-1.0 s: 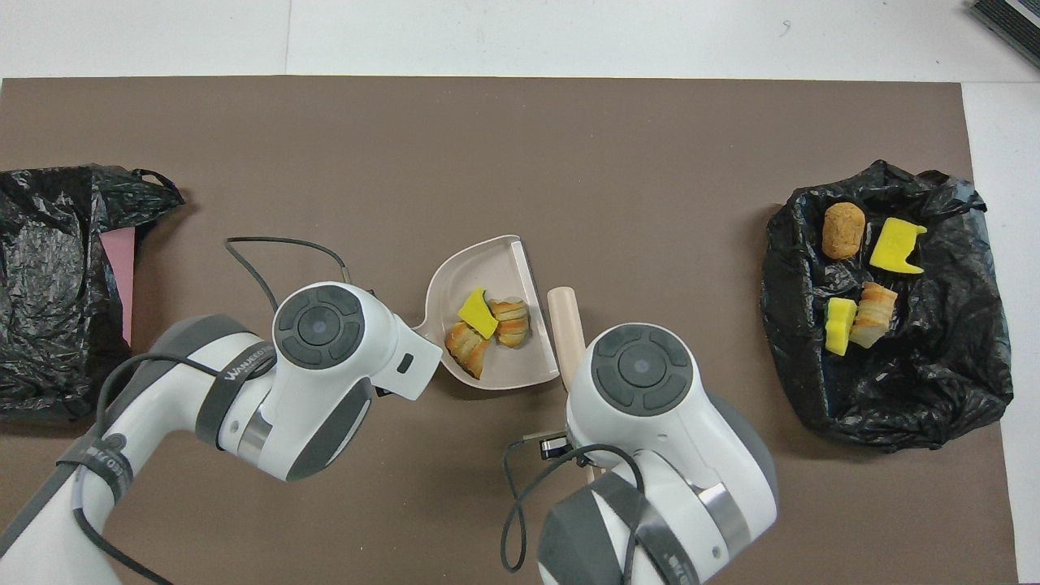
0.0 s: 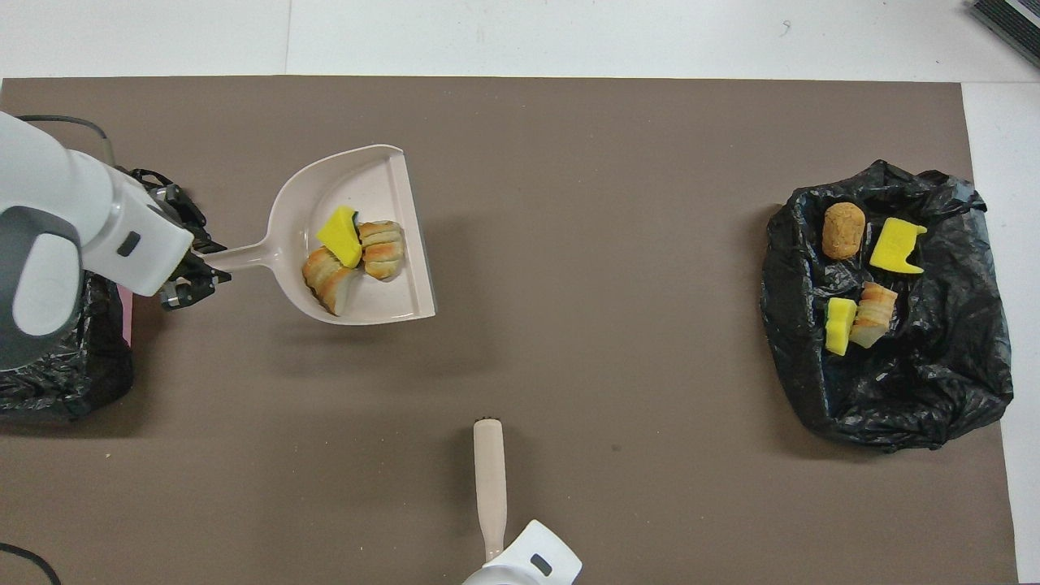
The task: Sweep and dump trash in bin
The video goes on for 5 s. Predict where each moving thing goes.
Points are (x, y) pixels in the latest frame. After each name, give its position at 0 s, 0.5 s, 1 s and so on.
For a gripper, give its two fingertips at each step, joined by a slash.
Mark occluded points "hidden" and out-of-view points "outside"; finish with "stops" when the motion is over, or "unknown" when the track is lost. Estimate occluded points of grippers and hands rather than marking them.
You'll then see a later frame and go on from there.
beige dustpan: (346, 239) (215, 240) (106, 253) (13, 275) (3, 286) hidden hidden (30, 235) (112, 205) (227, 208) (345, 214)
yellow sponge piece: (340, 236) (212, 236) (103, 248) (5, 269) hidden (27, 251) (28, 249) hidden hidden hidden hidden
striped bread piece: (382, 250) (255, 250) (145, 262) (39, 283) (36, 291) (73, 291) (73, 291) (73, 291) (73, 291) hidden hidden
tapered croissant piece: (328, 281) (202, 284) (117, 291) hidden hidden (30, 309) (41, 305) hidden (41, 305) (41, 305) hidden
robot's left gripper: (221, 275)/(218, 252) (81, 276)/(78, 253) outside outside outside outside outside outside outside (177, 312)/(150, 303) (325, 316)/(300, 312)
robot's right gripper: outside outside outside (565, 451)/(499, 434) (685, 320)/(616, 302) (812, 292)/(730, 271) (939, 295)/(843, 278) (938, 291)/(842, 279) (958, 290)/(863, 275) stops

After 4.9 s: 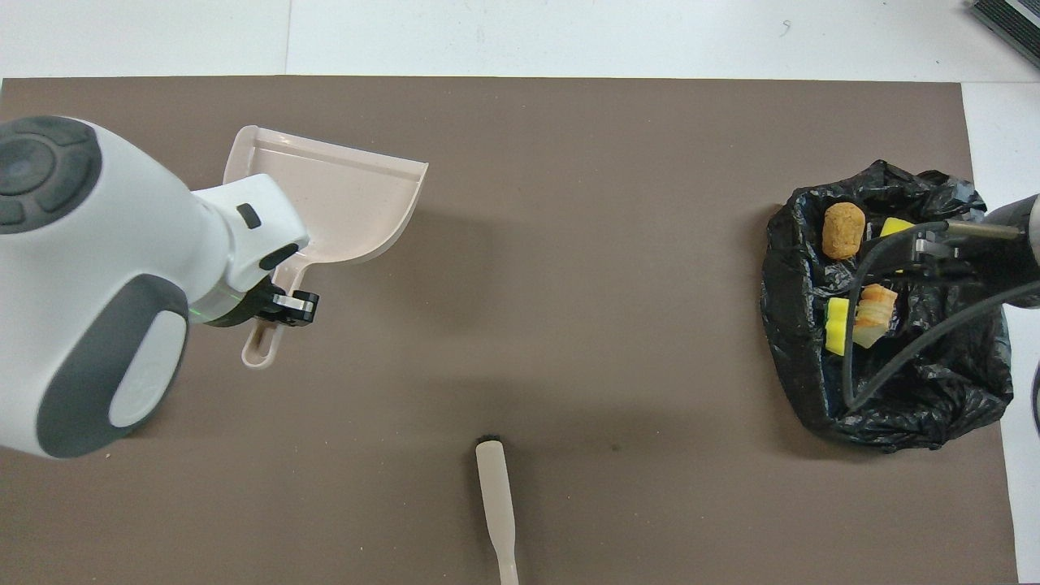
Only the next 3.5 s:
beige dustpan: (319, 208) (413, 230) (466, 252) (478, 258) stops
robot's left gripper: (290, 314)/(264, 309) (406, 328)/(383, 326) (484, 338)/(464, 338) (469, 298)/(406, 305) (353, 237)/(286, 247) (224, 232)/(147, 233) (150, 266)/(62, 260) (112, 274)/(18, 266)

